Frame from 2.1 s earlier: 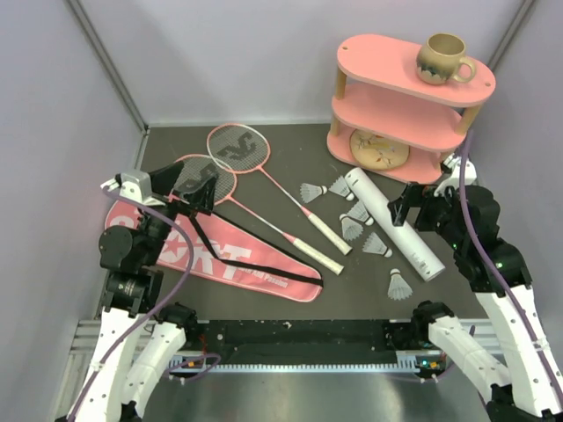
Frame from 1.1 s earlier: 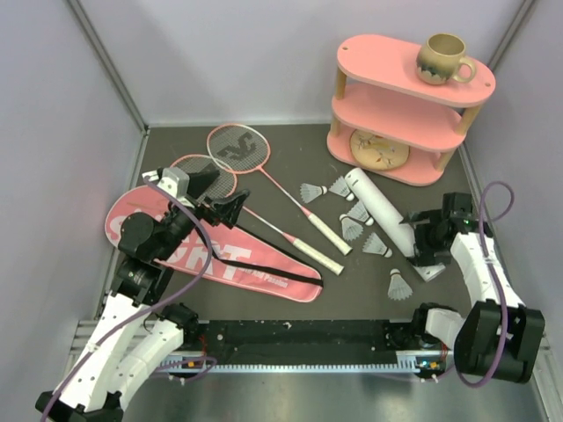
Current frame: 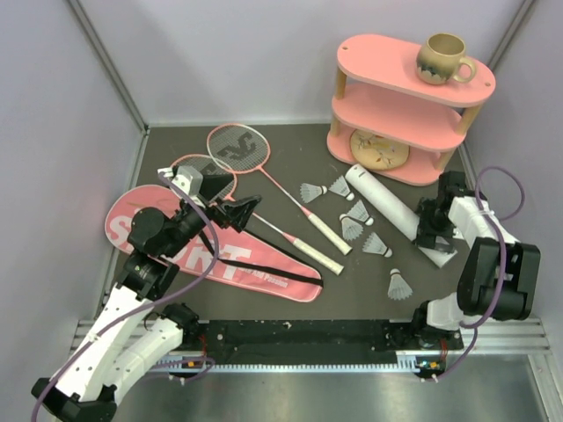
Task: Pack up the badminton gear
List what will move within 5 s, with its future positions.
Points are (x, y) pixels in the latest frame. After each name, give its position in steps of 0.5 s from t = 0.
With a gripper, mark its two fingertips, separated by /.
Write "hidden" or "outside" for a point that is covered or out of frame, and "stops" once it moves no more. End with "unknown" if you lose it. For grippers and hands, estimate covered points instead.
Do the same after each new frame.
white shuttlecock tube: (401, 215) (406, 211) (409, 211) (429, 195) (384, 194) (321, 210) (301, 233) (288, 239) (282, 234) (280, 232) (273, 229)
clear round tube lid: (353, 171) (352, 174) (350, 189) (368, 198) (330, 233) (278, 277) (271, 302) (262, 305) (259, 298) (265, 294) (251, 282)
white shuttlecock: (341, 188) (340, 189) (337, 204) (335, 216) (335, 216) (335, 216) hidden hidden hidden (335, 216) (335, 216)
robot's left gripper: (234, 176)/(260, 195) (235, 176)/(261, 195) (235, 176)/(261, 195) (239, 178)/(265, 196) (263, 175)/(284, 187) (298, 193)/(303, 210) (296, 191)/(301, 210) (303, 185)/(306, 200) (306, 195)/(308, 209) (290, 193)/(299, 210) (280, 186)/(290, 209)
robot's right gripper: (418, 216)/(414, 243) (424, 211)/(421, 238) (429, 214)/(429, 234) (459, 183)/(466, 204) (388, 164)/(408, 165) (318, 206)/(323, 193) (301, 227)/(303, 211) (288, 233)/(291, 216) (283, 231)/(288, 213) (306, 238)/(323, 216) (320, 190)/(338, 171)

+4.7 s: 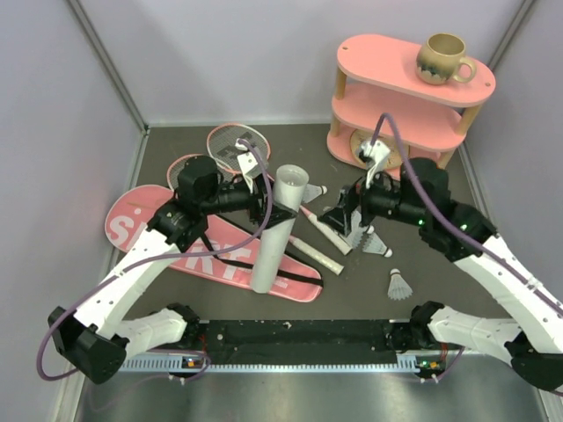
white shuttlecock tube: (277, 229) (268, 229) (269, 229) (270, 229) (271, 234) (271, 238) (271, 238) (270, 238) (269, 238) (267, 239) (270, 235)
clear round tube lid: (259, 288) (243, 278) (243, 278) (243, 278) (236, 281) (231, 283) (230, 284) (230, 284) (229, 284) (230, 287) (244, 296)
robot's left gripper: (287, 192)/(296, 212) (282, 196)/(290, 218) (288, 199)/(295, 222) (288, 198)/(296, 220) (293, 202)/(300, 225) (293, 205)/(301, 227) (293, 209)/(300, 232) (292, 210)/(299, 233) stops
robot's right gripper: (318, 216)/(339, 196) (309, 189)/(323, 174) (293, 197)/(299, 189) (288, 198)/(290, 196) (303, 197)/(303, 197) (317, 190)/(317, 190) (317, 185)/(317, 185) (303, 200)/(303, 200) (298, 202)/(298, 202) (293, 204)/(293, 204) (289, 207)/(292, 205)

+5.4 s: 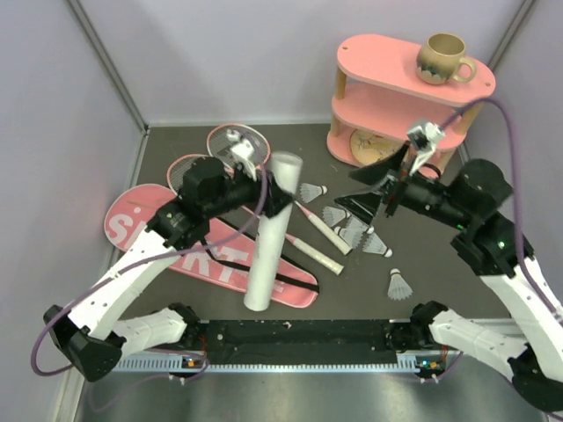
white shuttlecock tube: (272, 231) (268, 221) (263, 222) (259, 222) (264, 218) (269, 214) (263, 232) stops
clear round tube lid: (256, 304) (293, 288) (295, 274) (297, 258) (302, 214) (306, 169) (303, 171) (299, 175) (300, 183) stops
robot's left gripper: (276, 185)/(294, 196) (258, 184)/(258, 166) (249, 193)/(241, 173) (238, 199)/(229, 179) (240, 219)/(234, 193) (234, 222)/(248, 228) (274, 201)/(291, 228) (279, 200)/(292, 221) (276, 205)/(288, 227) stops
robot's right gripper: (331, 194)/(347, 173) (314, 230)/(334, 204) (281, 273)/(291, 236) (260, 250)/(285, 214) (274, 201)/(293, 182) (281, 179)/(296, 170) (276, 193)/(287, 188) (278, 196)/(297, 191) (324, 179)/(334, 171) (297, 197)/(301, 192) (292, 196)/(292, 196)

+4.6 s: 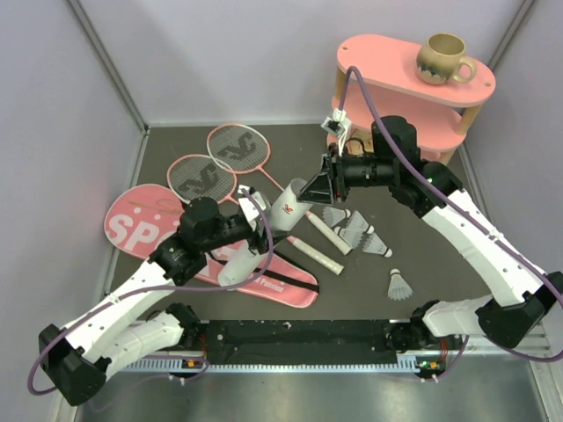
clear round tube lid: (301, 187) (299, 187) (310, 190) (363, 196) (419, 241) (421, 244) (421, 244) hidden hidden (421, 244) (421, 244)
white shuttlecock: (376, 246) (376, 246) (376, 246) (376, 246) (376, 246) (376, 246) (376, 250) (377, 256) (382, 256) (357, 215) (334, 213)
robot's left gripper: (278, 209)/(290, 231) (276, 209)/(288, 231) (277, 209)/(289, 232) (272, 207)/(285, 229) (269, 207)/(283, 229) (270, 208)/(284, 230) (271, 208)/(284, 231) (271, 209)/(285, 231) (274, 212)/(287, 235) (276, 215)/(288, 239) (277, 221)/(287, 246)
robot's right gripper: (296, 198)/(299, 193) (292, 197)/(292, 197) (314, 197)/(314, 197) (368, 191)/(368, 191) (413, 232)/(419, 237) (379, 223)/(399, 231) (374, 235)/(392, 240) (371, 242)/(387, 244) (382, 250)/(382, 250) (367, 211)/(367, 211) (337, 203)/(337, 203)

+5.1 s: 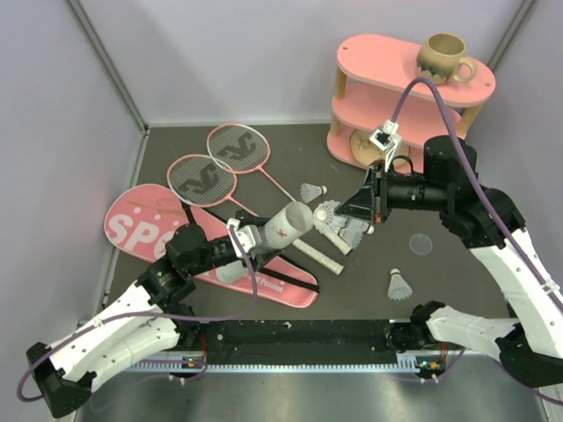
white shuttlecock: (328, 217) (320, 218) (299, 218) hidden (287, 205) (283, 202) (283, 202) (284, 202) (286, 202) (292, 204) hidden
white shuttlecock: (349, 236) (349, 236) (349, 236) (349, 236) (349, 236) (349, 236) (347, 232) (347, 232) (358, 220) (340, 199) (312, 204)
robot's left gripper: (275, 222)/(285, 247) (275, 222)/(285, 248) (274, 223)/(284, 249) (274, 223)/(284, 249) (264, 213)/(279, 237) (261, 211)/(276, 234) (262, 212)/(277, 234) (262, 212)/(277, 234) (263, 211)/(278, 234) (268, 212)/(282, 235) (272, 215)/(285, 239)
robot's right gripper: (334, 209)/(334, 209) (327, 210)/(327, 210) (307, 209)/(310, 208) (285, 226)/(295, 219) (353, 193)/(379, 190) (348, 231)/(369, 234) (350, 236)/(360, 242) (349, 232)/(359, 236) (354, 228)/(354, 228) (350, 186)/(350, 186) (308, 217)/(308, 217)

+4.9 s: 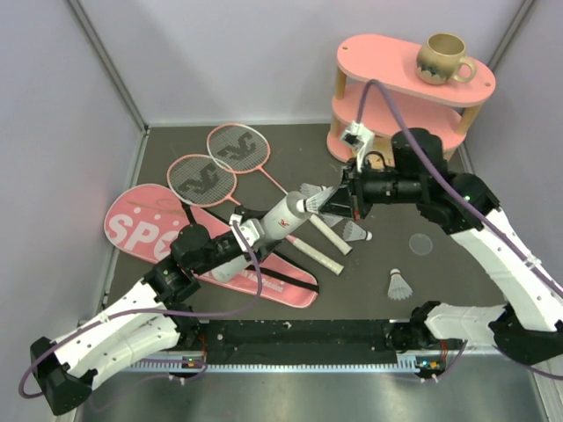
white shuttlecock: (315, 203) (303, 205) (296, 207) (295, 209) (295, 207) (295, 207) (295, 207) (295, 209) hidden hidden hidden
white shuttlecock: (356, 232) (356, 232) (356, 232) (356, 232) (356, 232) (355, 229) (355, 208) (334, 197) (309, 204) (298, 210) (297, 212)
robot's right gripper: (318, 209)/(318, 209) (294, 221)/(301, 212) (280, 226)/(290, 216) (332, 197)/(352, 186) (350, 213)/(375, 216) (355, 230)/(366, 231) (367, 214)/(367, 214) (333, 185)/(333, 185) (303, 210)/(307, 206) (296, 215)/(304, 209) (291, 219)/(304, 210)

